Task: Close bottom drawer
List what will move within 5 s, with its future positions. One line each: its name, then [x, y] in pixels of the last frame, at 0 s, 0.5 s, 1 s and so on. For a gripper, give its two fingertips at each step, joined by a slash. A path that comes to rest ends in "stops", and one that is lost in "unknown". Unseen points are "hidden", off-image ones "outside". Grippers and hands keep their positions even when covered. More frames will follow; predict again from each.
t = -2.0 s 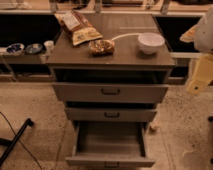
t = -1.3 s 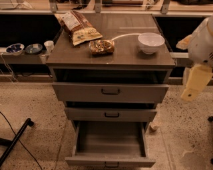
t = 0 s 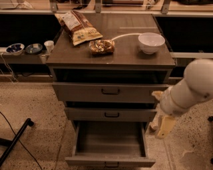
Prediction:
robot gripper with yellow fingers: [152, 94]/[157, 138] [145, 111]/[150, 152] [144, 113]/[148, 151] [137, 124]/[143, 162] [134, 129]/[141, 167] [133, 131]/[141, 168] [131, 135]/[139, 169] [130, 143]/[134, 161] [132, 148]/[133, 152] [132, 153]/[133, 157] [133, 157]/[133, 161]

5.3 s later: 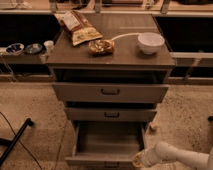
grey drawer with black handle: [111, 145] [111, 145] [111, 145] [111, 145] [111, 145] [111, 144] [111, 142] [111, 139] [111, 135] [111, 133] [111, 133]
robot gripper with yellow fingers: [133, 160]/[133, 163] [133, 161]/[133, 165] [133, 163]/[133, 167] [133, 165]/[134, 168] [133, 167]/[134, 169] [130, 165]/[131, 169] [128, 162]/[129, 166] [127, 158]/[127, 161] [125, 154]/[125, 157] [125, 153]/[125, 156] [124, 157]/[124, 160]

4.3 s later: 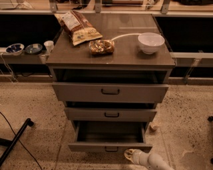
grey drawer with black handle: [111, 133] [111, 133] [111, 133] [111, 133] [111, 131] [111, 127] [111, 123] [111, 123] [111, 121] [111, 119] [111, 119]
robot gripper with yellow fingers: [125, 152]/[125, 155] [124, 156]/[124, 159] [123, 159]/[124, 162] [123, 157]/[123, 160] [122, 153]/[122, 156] [120, 147]/[120, 150] [118, 141]/[117, 143] [118, 140]/[117, 142] [116, 136]/[115, 139] [115, 134]/[114, 136] [115, 133]/[114, 136]

